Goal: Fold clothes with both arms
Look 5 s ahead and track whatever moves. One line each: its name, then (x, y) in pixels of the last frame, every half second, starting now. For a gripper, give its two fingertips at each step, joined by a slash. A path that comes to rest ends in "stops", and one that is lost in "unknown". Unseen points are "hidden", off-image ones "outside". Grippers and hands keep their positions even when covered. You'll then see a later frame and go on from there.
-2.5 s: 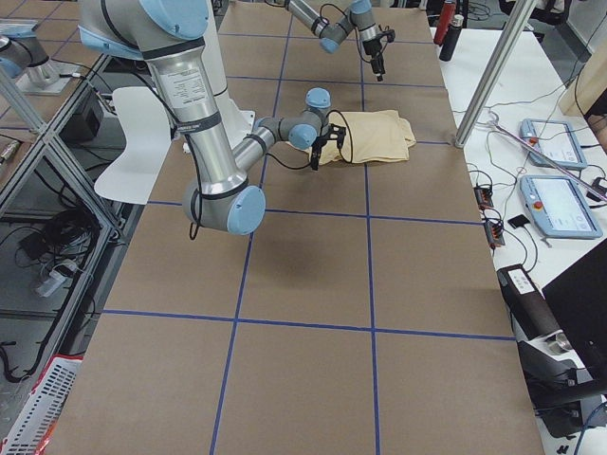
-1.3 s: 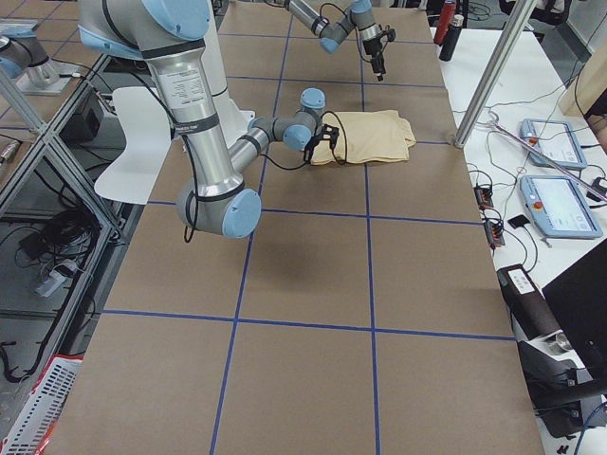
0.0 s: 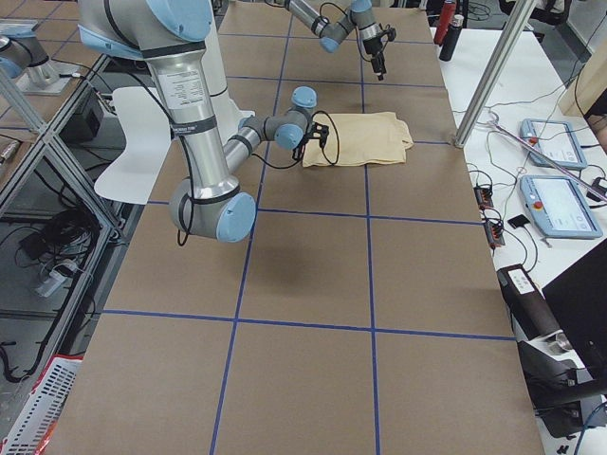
robot's left gripper: (384, 75)/(381, 81) (374, 76)/(372, 80) (339, 87)/(341, 86) (315, 106)/(318, 108) (305, 113)/(309, 117) (304, 114)/(307, 118) stops
robot's right gripper: (297, 159)/(297, 160) (303, 146)/(300, 157) (312, 135)/(308, 154) (313, 130)/(308, 149) (314, 129)/(309, 147) stops

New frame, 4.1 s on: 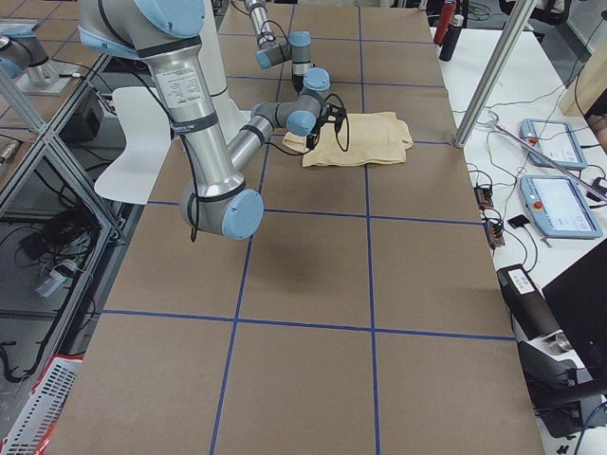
robot's right gripper: (317, 130)/(312, 148) (318, 130)/(312, 148) (319, 130)/(313, 148) (320, 130)/(314, 148) (321, 129)/(314, 148) (314, 134)/(305, 150) (314, 135)/(303, 149) (314, 140)/(304, 153) (312, 144)/(301, 157) stops

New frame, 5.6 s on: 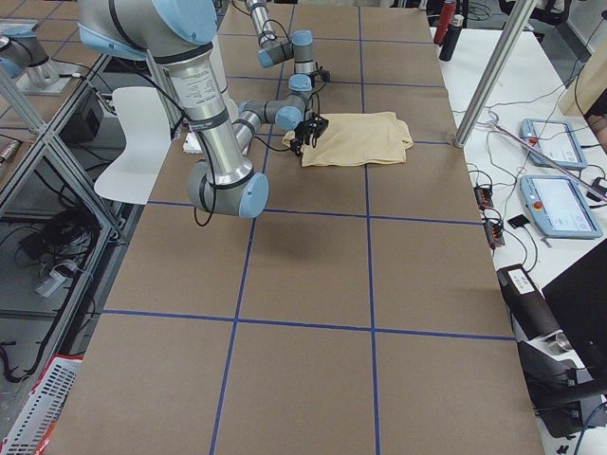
pale yellow shirt: (352, 138) (352, 138) (352, 138) (350, 139) (342, 139) (338, 139) (333, 138) (339, 138) (347, 138) (352, 138) (355, 138)
robot's left gripper: (308, 119)/(309, 119) (308, 119)/(308, 119) (308, 119)/(308, 119) (308, 119)/(308, 119) (296, 117)/(296, 117) (281, 117)/(281, 117) (296, 110)/(296, 110) (320, 97)/(320, 97) (342, 98)/(342, 98) (357, 101)/(357, 101) (361, 103)/(361, 103)
robot's right gripper: (307, 145)/(299, 155) (306, 147)/(302, 152) (306, 149)/(305, 150) (306, 146)/(305, 147) (294, 139)/(293, 140) (278, 133)/(277, 134) (293, 132)/(293, 133) (320, 127)/(319, 128) (349, 128)/(349, 129) (366, 127)/(365, 128) (374, 131)/(373, 132)

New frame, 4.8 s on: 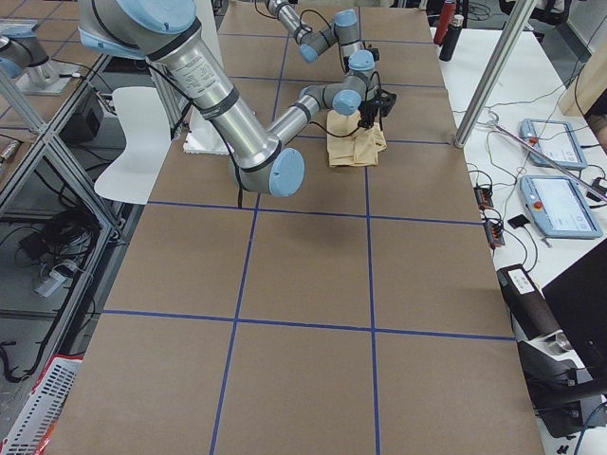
robot's left gripper: (361, 102)/(361, 103) (363, 106)/(363, 106) (365, 110)/(365, 110) (365, 108)/(366, 110) (370, 98)/(373, 103) (373, 83)/(375, 88) (377, 58)/(377, 64) (379, 28)/(377, 38) (380, 14)/(377, 24) (380, 12)/(377, 22) (372, 11)/(368, 21)
robot's right gripper: (371, 129)/(370, 130) (375, 134)/(374, 135) (374, 135)/(373, 136) (377, 132)/(371, 141) (391, 131)/(380, 147) (404, 144)/(396, 161) (404, 172)/(402, 189) (410, 201)/(410, 221) (415, 212)/(412, 235) (414, 215)/(411, 239) (402, 248)/(408, 274)

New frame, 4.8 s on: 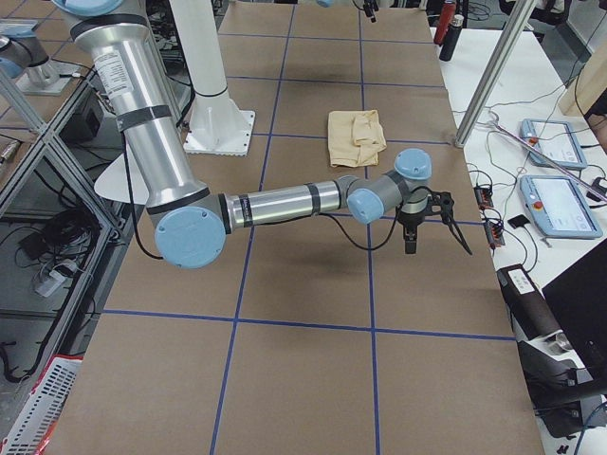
robot's left gripper: (376, 12)/(373, 23) outside/(365, 11) outside outside outside outside stops
robot's right gripper: (407, 230)/(409, 255) (399, 267)/(409, 295) (392, 280)/(402, 311) (356, 270)/(363, 302) (318, 281)/(321, 314) (315, 285)/(316, 319) (319, 286)/(319, 320) (328, 289)/(327, 323) (331, 287)/(329, 320) stops

